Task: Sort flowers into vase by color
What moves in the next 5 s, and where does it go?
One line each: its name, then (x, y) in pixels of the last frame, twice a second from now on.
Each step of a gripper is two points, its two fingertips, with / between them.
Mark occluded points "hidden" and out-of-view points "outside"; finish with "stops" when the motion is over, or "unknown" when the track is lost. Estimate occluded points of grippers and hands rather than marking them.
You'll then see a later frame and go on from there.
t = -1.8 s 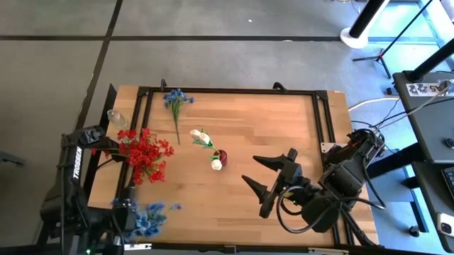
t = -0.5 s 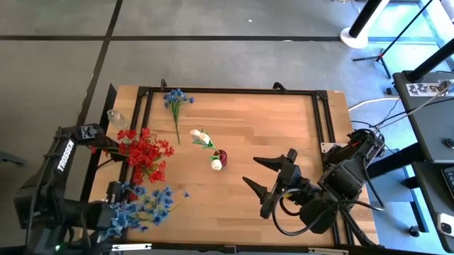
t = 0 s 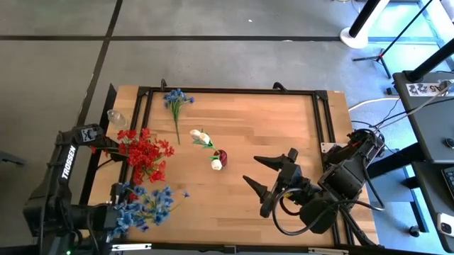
branching blue flower spray: (140, 209) (141, 207) (143, 206) (144, 203) stops
robot's left gripper: (142, 220)/(142, 220) (144, 219)/(144, 219) (147, 219)/(147, 219) (150, 215)/(150, 215) (148, 216)/(148, 216) (146, 216)/(146, 216) (150, 214)/(150, 214) (151, 212)/(151, 213) (154, 210)/(154, 211) (154, 211)/(154, 211) (148, 215)/(148, 215)
robot's right gripper: (243, 177)/(254, 158) (243, 177)/(254, 159) (243, 177)/(254, 159) (243, 176)/(254, 158) (243, 176)/(254, 158) (244, 176)/(254, 158) (242, 180)/(252, 162) (240, 183)/(250, 165) stops

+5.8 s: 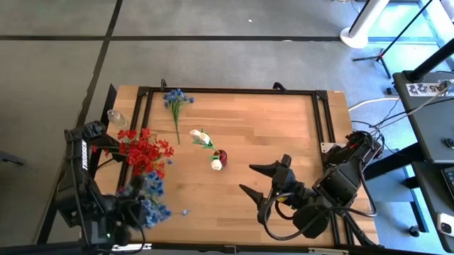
branching blue flower spray: (145, 200) (146, 196) (147, 192) (146, 186) (144, 187) (141, 191) (137, 193) (133, 199) (130, 197) (128, 199) (127, 202)
robot's left gripper: (155, 209)/(155, 210) (151, 200)/(151, 201) (153, 200)/(152, 200) (154, 192)/(154, 192) (154, 192)/(154, 193) (152, 197)/(152, 198) (144, 197)/(144, 205) (135, 206)/(132, 218) (127, 200)/(126, 210) (123, 205)/(122, 209) (118, 209)/(114, 217)

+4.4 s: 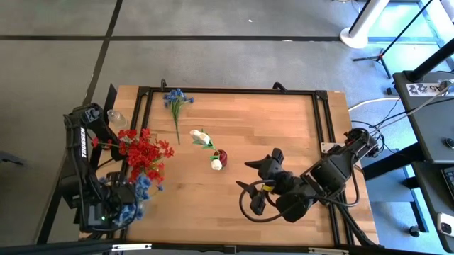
compact blue flower bunch: (177, 107) (177, 107) (177, 107) (177, 107) (177, 107) (177, 107) (177, 107) (181, 106) (190, 94) (177, 104) (150, 133)
robot's left gripper: (123, 206)/(123, 207) (118, 208)/(115, 217) (107, 217)/(105, 222) (167, 159)/(167, 162) (173, 92)/(178, 94) (175, 107)/(183, 109) (171, 108)/(179, 108) (178, 111)/(182, 111) (194, 100)/(195, 100) (187, 90)/(187, 90) (161, 117)/(160, 117)
robot's right gripper: (236, 181)/(245, 164) (236, 181)/(245, 164) (236, 181)/(245, 164) (238, 171)/(248, 153) (250, 168)/(257, 147) (254, 178)/(259, 158) (260, 151)/(267, 133) (269, 128)/(276, 110) (287, 121)/(291, 101) (270, 124)/(274, 104) (250, 135)/(257, 118)

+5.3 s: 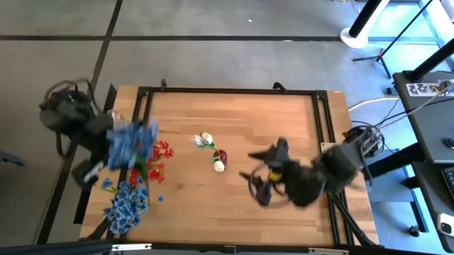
compact blue flower bunch: (134, 151) (128, 224) (97, 224) (84, 213) (90, 204) (105, 197) (109, 196) (111, 192) (104, 191) stops
robot's left gripper: (143, 163)/(142, 164) (138, 240)/(137, 241) (112, 231)/(112, 232) (105, 208)/(104, 209) (104, 219)/(104, 220) (112, 194)/(111, 195) (115, 201)/(115, 202) (120, 197)/(120, 198) (112, 198)/(111, 199) (111, 200)/(111, 200) (116, 201)/(115, 202)
robot's right gripper: (239, 170)/(248, 152) (235, 196)/(245, 180) (232, 189)/(243, 174) (231, 188)/(241, 173) (231, 189)/(241, 173) (231, 196)/(241, 181) stops

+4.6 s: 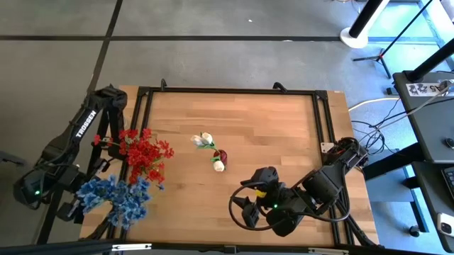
branching blue flower spray: (129, 198) (129, 199) (127, 201) (123, 205) (119, 209) (116, 213) stops
compact blue flower bunch: (99, 193) (103, 193) (107, 194) (109, 197) (111, 201) (112, 205) (118, 203) (122, 206) (122, 207) stops
robot's left gripper: (111, 200)/(111, 200) (116, 201)/(116, 201) (119, 199)/(119, 199) (121, 201)/(121, 201) (118, 207)/(115, 210) (119, 210)/(113, 216) (119, 207)/(111, 216) (106, 207)/(100, 213) (109, 183)/(103, 186) (122, 172)/(122, 172) (155, 131)/(155, 131)
robot's right gripper: (231, 197)/(241, 183) (230, 197)/(241, 184) (230, 196)/(241, 183) (229, 191)/(240, 179) (230, 191)/(241, 179) (231, 191)/(242, 178) (232, 193)/(242, 180) (232, 195)/(242, 181) (229, 193)/(238, 178) (213, 189)/(220, 171) (210, 173)/(215, 155)

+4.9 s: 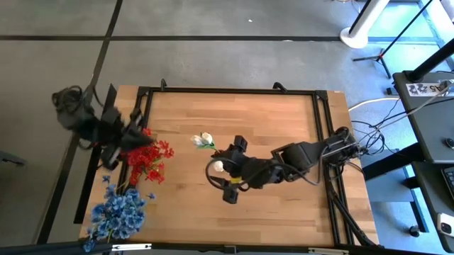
robot's left gripper: (154, 147)/(154, 147) (159, 111)/(159, 111) (166, 94)/(166, 94) (137, 78)/(137, 78) (118, 84)/(118, 84) (118, 99)/(118, 99) (141, 102)/(141, 102) (169, 103)/(169, 103) (167, 101)/(167, 101) (175, 108)/(175, 108) (178, 119)/(178, 119)
robot's right gripper: (206, 176)/(211, 157) (218, 170)/(219, 165) (217, 184)/(217, 183) (239, 180)/(238, 179) (263, 165)/(263, 164) (271, 176)/(271, 176) (290, 165)/(290, 164) (275, 154)/(275, 153) (265, 155)/(265, 154) (272, 148)/(272, 148) (276, 149)/(276, 148)

